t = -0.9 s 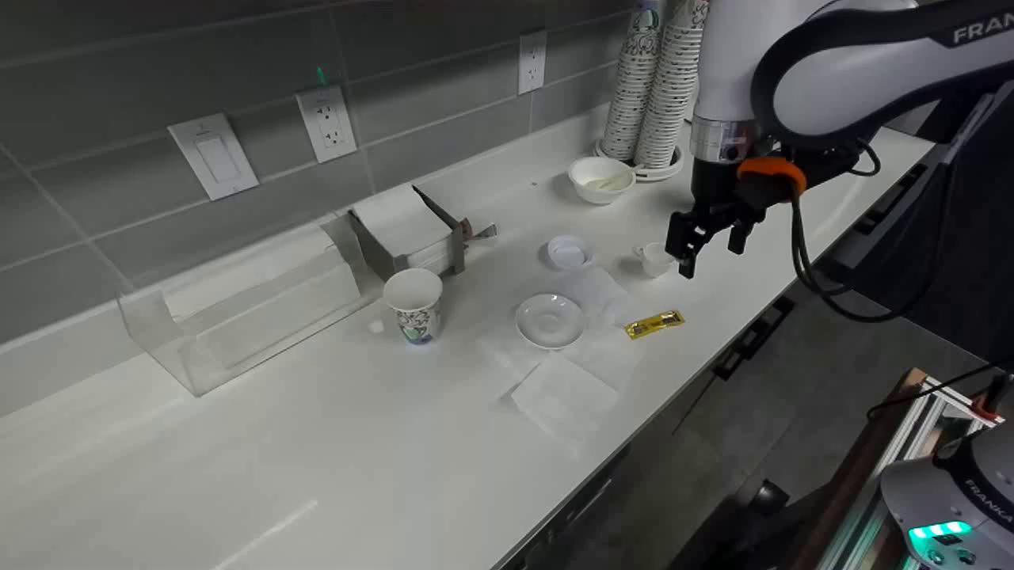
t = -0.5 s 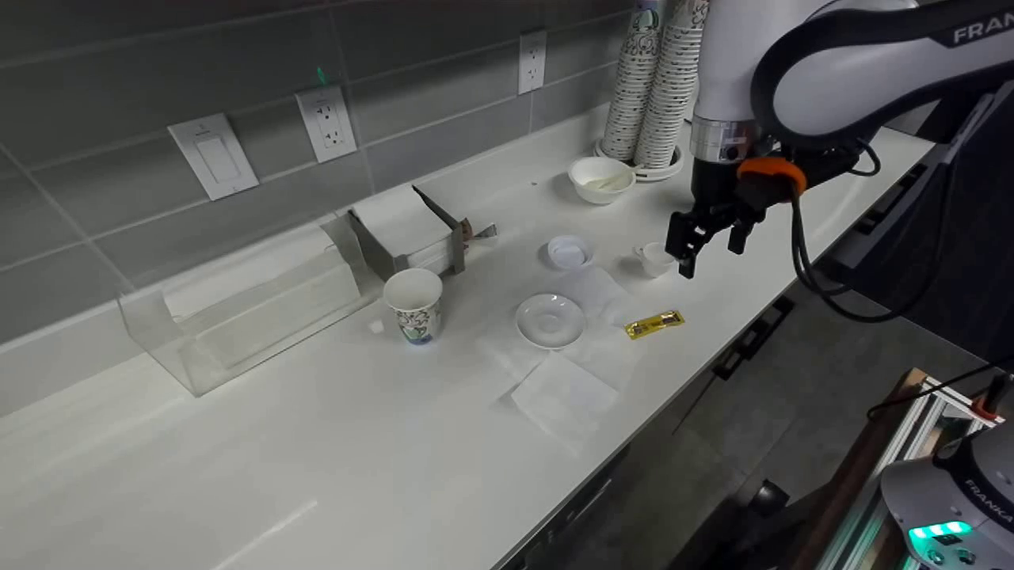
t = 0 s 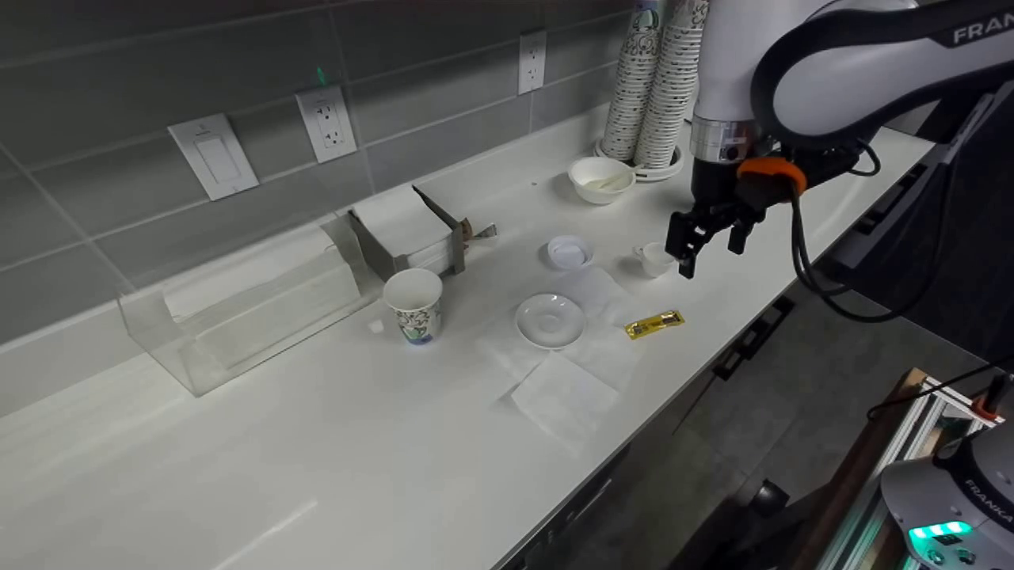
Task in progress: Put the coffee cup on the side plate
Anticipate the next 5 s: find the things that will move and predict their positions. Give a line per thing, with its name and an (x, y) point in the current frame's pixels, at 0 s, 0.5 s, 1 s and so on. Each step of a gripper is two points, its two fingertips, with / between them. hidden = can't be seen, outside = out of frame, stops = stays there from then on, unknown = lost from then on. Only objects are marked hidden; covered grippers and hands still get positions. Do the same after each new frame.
small white coffee cup: (656, 260) (656, 260) (656, 260) (656, 260) (656, 260) (656, 260) (656, 260) (653, 263) (632, 260) (607, 263) (581, 266)
gripper: (734, 250)/(688, 273) (734, 250)/(688, 272) (723, 230)/(680, 249) (685, 232)/(645, 243) (664, 250)/(625, 260) (661, 257)/(629, 267) (655, 261)/(637, 269) (646, 267)/(642, 269) (626, 270)/(622, 273) (586, 272)/(584, 276) (577, 277)/(575, 281)

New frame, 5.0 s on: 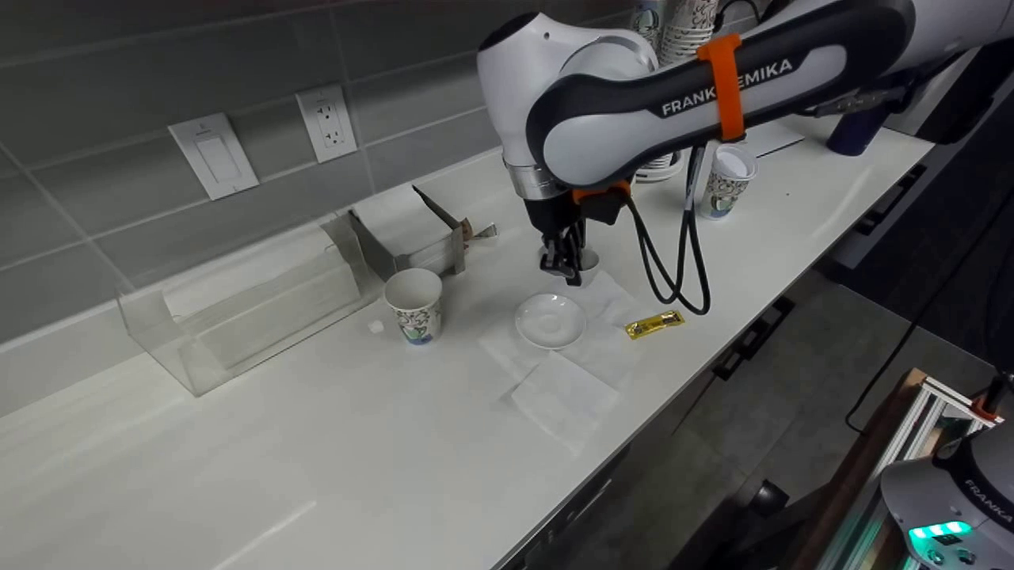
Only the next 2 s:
small white coffee cup: (581, 266) (559, 293) (551, 312) stops
gripper: (577, 277)/(575, 281) (556, 306)/(554, 310) (545, 320)/(543, 324) (546, 322)/(544, 326) (550, 316)/(539, 333)

